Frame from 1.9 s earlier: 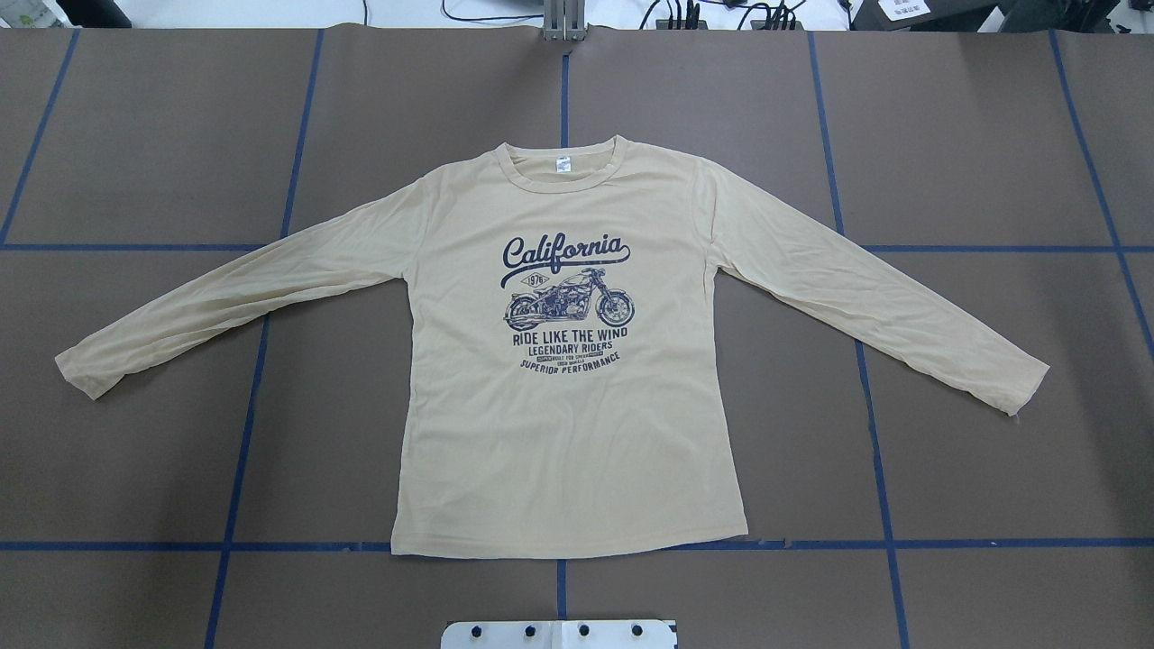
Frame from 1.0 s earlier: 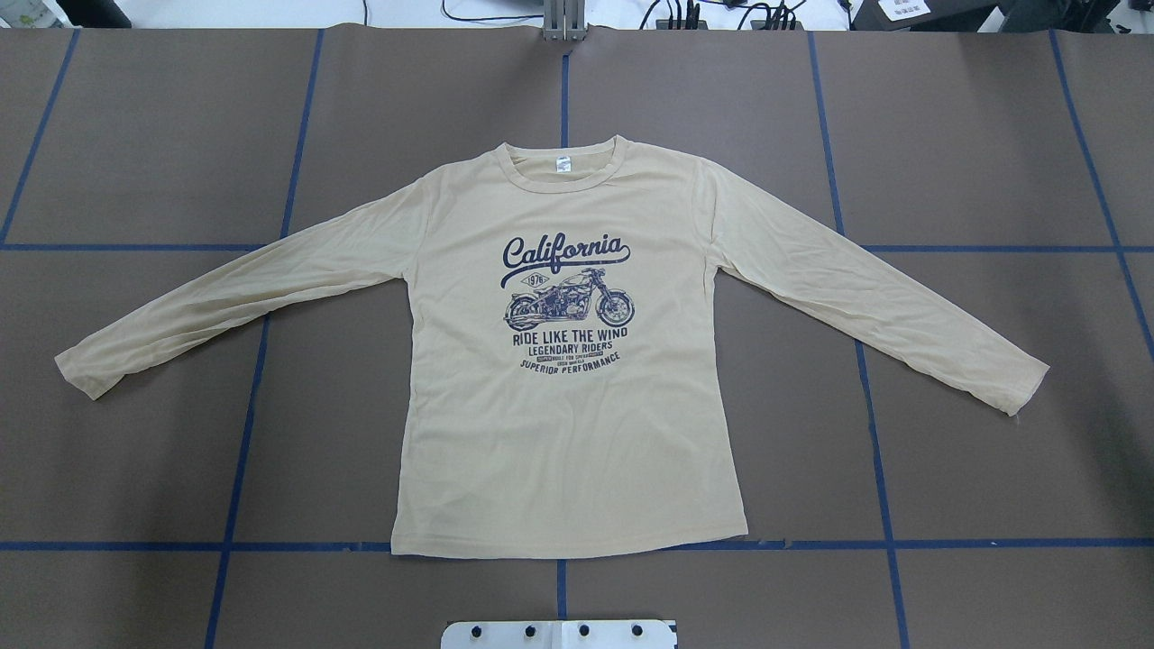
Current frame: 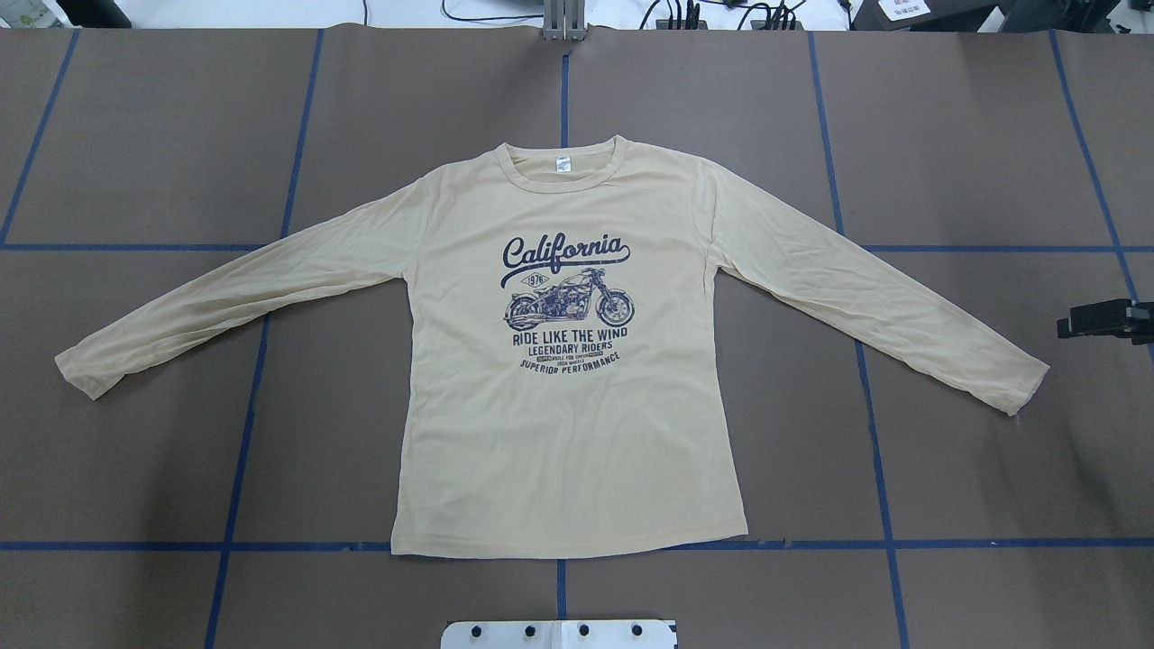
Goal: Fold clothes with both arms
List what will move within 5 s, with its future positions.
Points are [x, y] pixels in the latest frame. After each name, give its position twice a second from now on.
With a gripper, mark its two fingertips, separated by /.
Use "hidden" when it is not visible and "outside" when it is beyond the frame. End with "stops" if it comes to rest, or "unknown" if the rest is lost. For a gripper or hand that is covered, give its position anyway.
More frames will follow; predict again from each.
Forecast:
cream long-sleeve shirt: [559, 343] [559, 343] [559, 343] [559, 343] [559, 343] [556, 342] [548, 341] [540, 339] [524, 341] stops
robot's right gripper: [1061, 330]/[1130, 335] [1025, 340]/[1085, 343] [1025, 341]/[1059, 342] [1028, 354]/[1054, 355] [1031, 364]/[1052, 365] [1032, 361]/[1033, 362] [990, 285]/[990, 285] [816, 190]/[816, 190] [620, 130]/[621, 130] [472, 116]/[472, 117] [389, 119]/[423, 138]

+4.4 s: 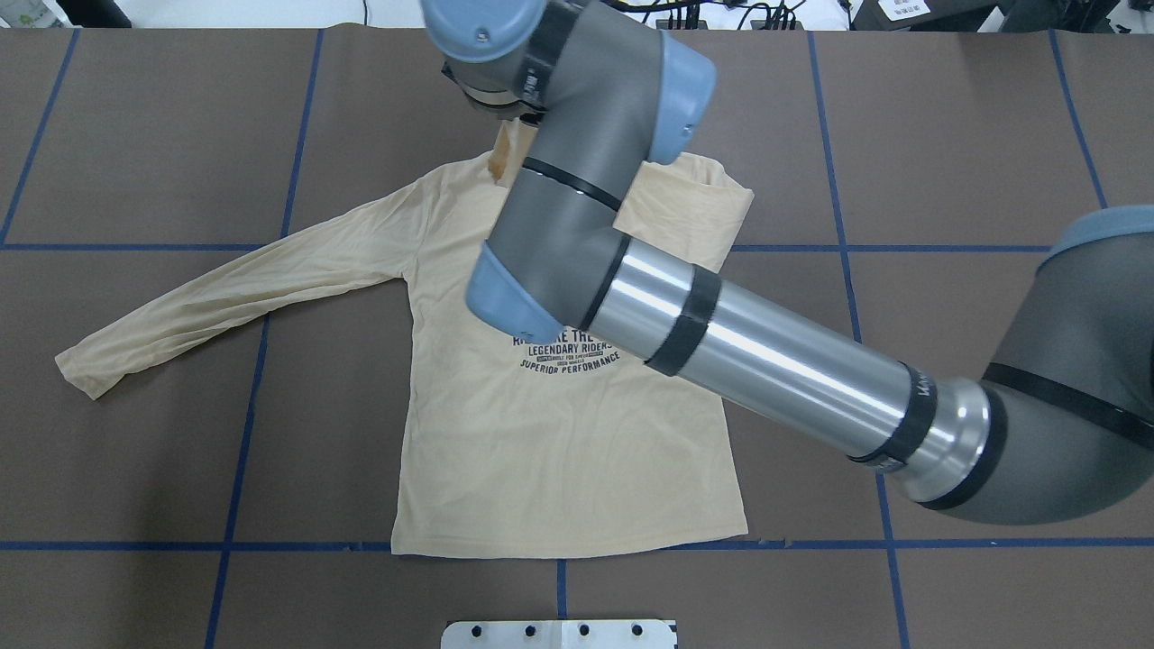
robot's left gripper: outside outside outside outside outside/[7, 279] [14, 301]/[59, 343] [50, 348]/[85, 388] [71, 376]/[88, 396] [81, 372]/[81, 372] [135, 320]/[136, 320] [262, 222]/[263, 222]
robot's right gripper: [509, 112]/[509, 112] [406, 126]/[424, 136] [431, 90]/[495, 122] [622, 107]/[691, 126] [838, 133]/[911, 136] [972, 170]/[1042, 166] [993, 181]/[1061, 177] [1003, 192]/[1071, 189] stops

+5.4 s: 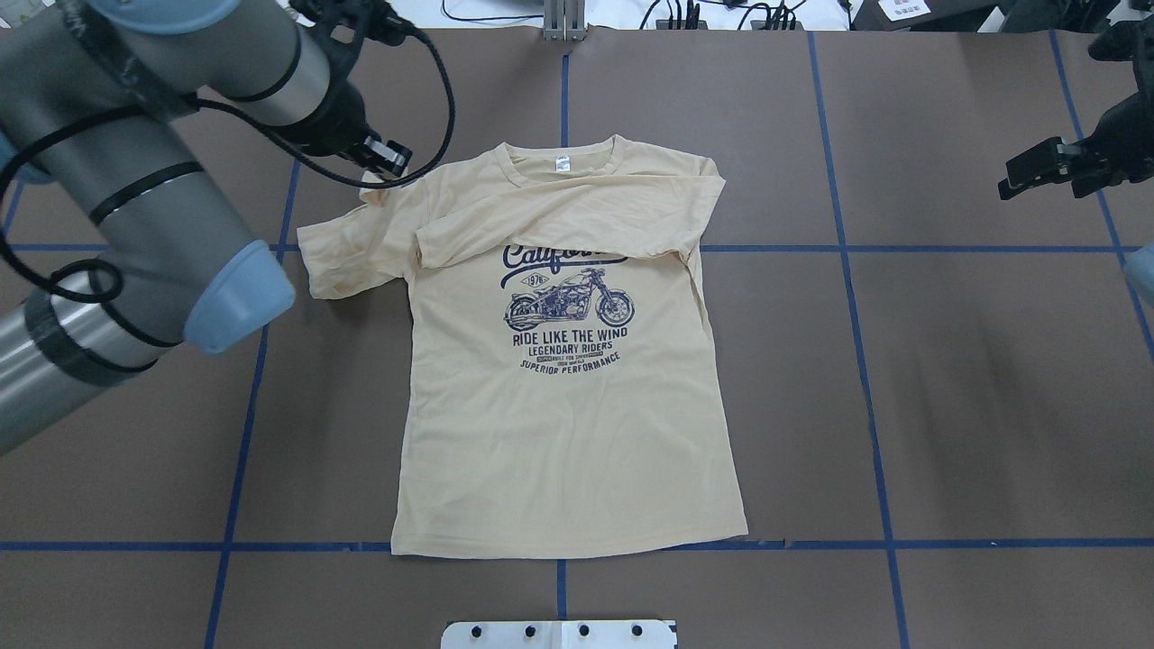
robot's left gripper: [391, 171]/[392, 171] [527, 128]/[528, 128] [654, 176]/[655, 176] [694, 193]/[730, 191] [615, 213]/[689, 220] [466, 272]/[535, 292] [369, 359]/[436, 381] [345, 473]/[410, 486] [374, 528]/[420, 535] [391, 536]/[423, 541] [391, 536]/[421, 541]
robot's right gripper: [1004, 193]/[1073, 191] [1004, 193]/[1073, 190] [1003, 192]/[1072, 190] [1003, 192]/[1072, 190] [983, 184]/[1054, 190] [897, 256]/[971, 271] [801, 361]/[874, 380] [785, 422]/[858, 442] stops

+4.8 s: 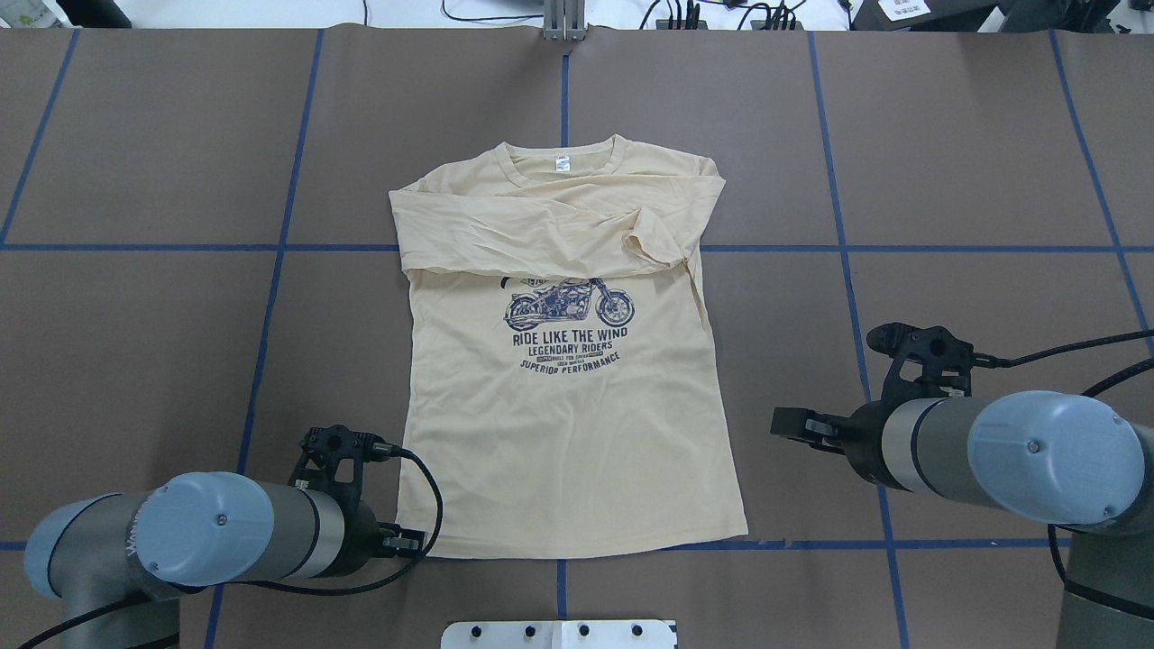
robot's left gripper: [391, 536]/[422, 541] [390, 536]/[421, 541] [390, 537]/[420, 542] [397, 543]/[420, 546] [412, 553]/[413, 553] [417, 554]/[417, 554] [426, 553]/[427, 553] stops
robot's right gripper: [782, 428]/[856, 448] [782, 428]/[856, 448] [781, 429]/[855, 449] [781, 429]/[855, 449] [780, 433]/[854, 452] [759, 470]/[829, 494] [726, 532]/[760, 549] [724, 535]/[743, 545] [733, 527]/[753, 536] [744, 526]/[763, 534] [741, 523]/[761, 531]

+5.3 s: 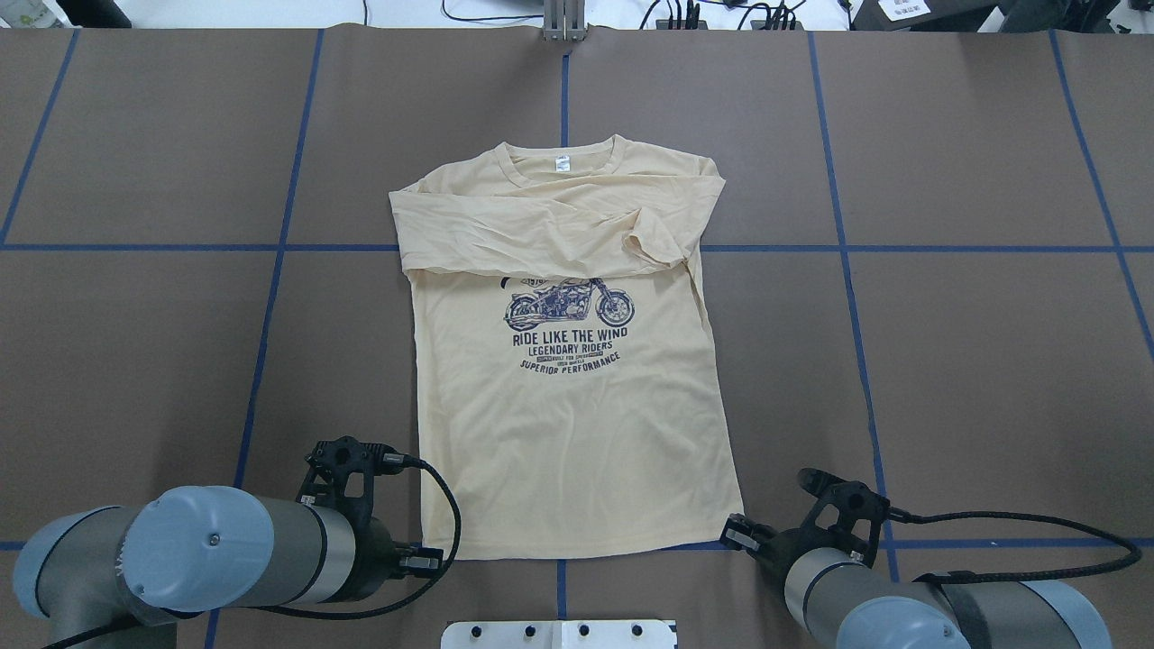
cream long-sleeve shirt: [566, 348] [566, 348] [566, 348] [568, 357] [577, 406] [581, 426] [571, 374] [566, 346] stops
robot's left gripper: [427, 560]/[428, 560] [426, 563]/[426, 563] [426, 563]/[427, 563] [428, 568]/[429, 568] [398, 647]/[399, 647] [403, 512]/[403, 512] [388, 319]/[389, 319] [396, 270]/[396, 270] [386, 264]/[412, 268] [354, 291]/[419, 304] [386, 412]/[448, 422]
robot's right gripper: [736, 521]/[762, 532] [724, 521]/[746, 530] [731, 517]/[740, 521] [734, 508]/[735, 509] [789, 565]/[791, 566] [770, 444]/[772, 445] [749, 277]/[751, 278] [726, 223]/[728, 224] [721, 201]/[751, 217] [733, 178]/[795, 203] [746, 181]/[809, 203]

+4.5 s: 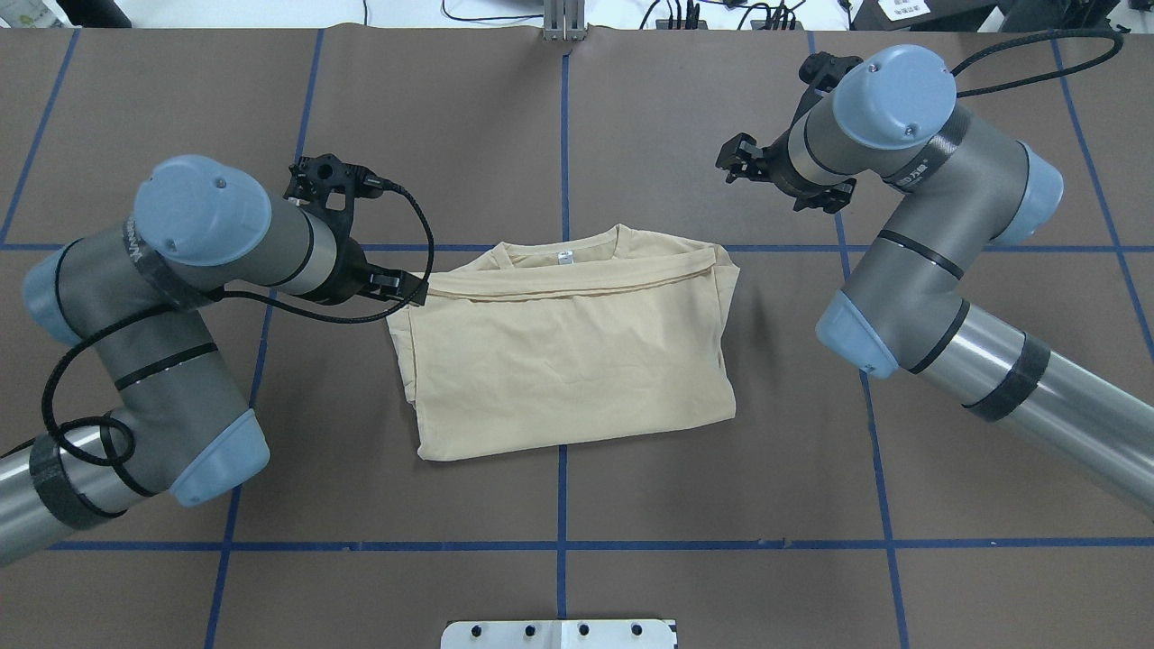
cream long-sleeve shirt: [564, 346] [564, 346] [564, 346] [564, 346] [561, 336] [533, 307] [503, 278] [499, 271] stops
robot's left gripper: [354, 289]/[419, 302] [385, 411]/[448, 421] [417, 434]/[446, 439] [433, 448]/[438, 449] [412, 414]/[412, 414] [357, 286]/[358, 287] [377, 165]/[378, 166] [375, 127]/[392, 135] [329, 133]/[385, 159] [324, 140]/[380, 165] [326, 143]/[383, 167]
robot's right gripper: [733, 178]/[794, 203] [746, 180]/[808, 203] [748, 182]/[810, 204] [747, 182]/[810, 204] [749, 184]/[811, 206] [746, 184]/[808, 206] [744, 184]/[806, 207] [731, 184]/[793, 206] [631, 205]/[689, 230] [604, 261]/[637, 274] [606, 288]/[625, 294]

